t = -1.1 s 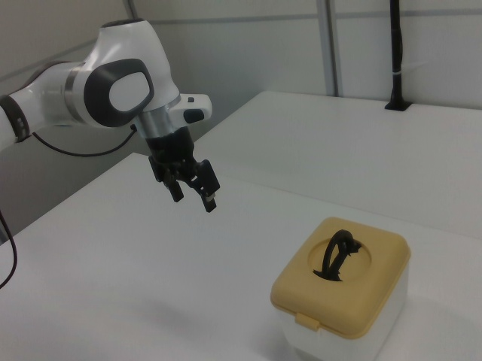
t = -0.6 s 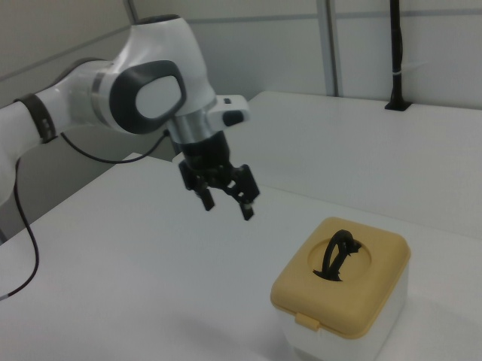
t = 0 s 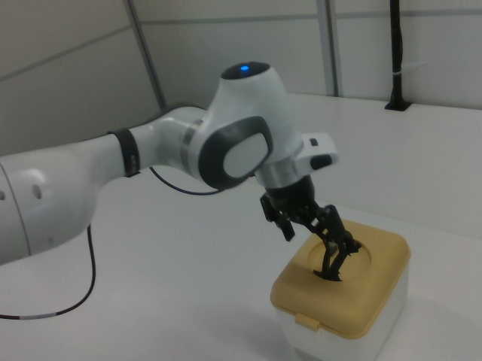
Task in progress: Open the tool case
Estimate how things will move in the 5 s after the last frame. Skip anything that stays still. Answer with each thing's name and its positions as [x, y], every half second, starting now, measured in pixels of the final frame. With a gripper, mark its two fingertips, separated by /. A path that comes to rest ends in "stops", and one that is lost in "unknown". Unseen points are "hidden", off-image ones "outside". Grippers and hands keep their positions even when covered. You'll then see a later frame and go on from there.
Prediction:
yellow lid with black handle: [341, 275] [341, 275] [341, 275] [342, 273] [343, 269] [343, 266] [283, 237] [243, 236] [236, 267] [240, 274] [243, 281]
gripper: [332, 252]/[294, 240] [372, 277]/[326, 266] [356, 262]/[314, 249] [345, 259]/[321, 251] [340, 252]/[335, 251] [341, 238]/[336, 237] [289, 195]/[284, 195] [238, 216]/[234, 215] [235, 248]/[232, 247] [242, 261]/[238, 261] [250, 252]/[236, 250]

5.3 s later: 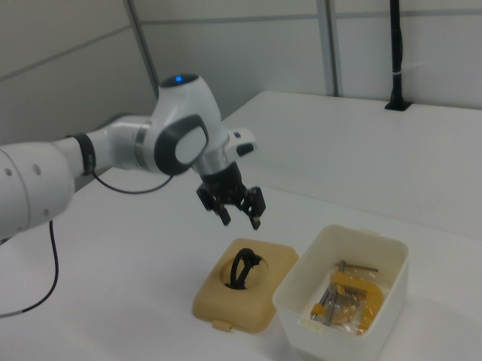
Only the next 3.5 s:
gripper: [257, 228]/[230, 225] [268, 207]/[232, 201] [281, 207]/[245, 200] [281, 212]/[243, 198] [271, 219]/[233, 204] [242, 207]/[205, 196] [242, 207]/[206, 196] [234, 210]/[198, 198]

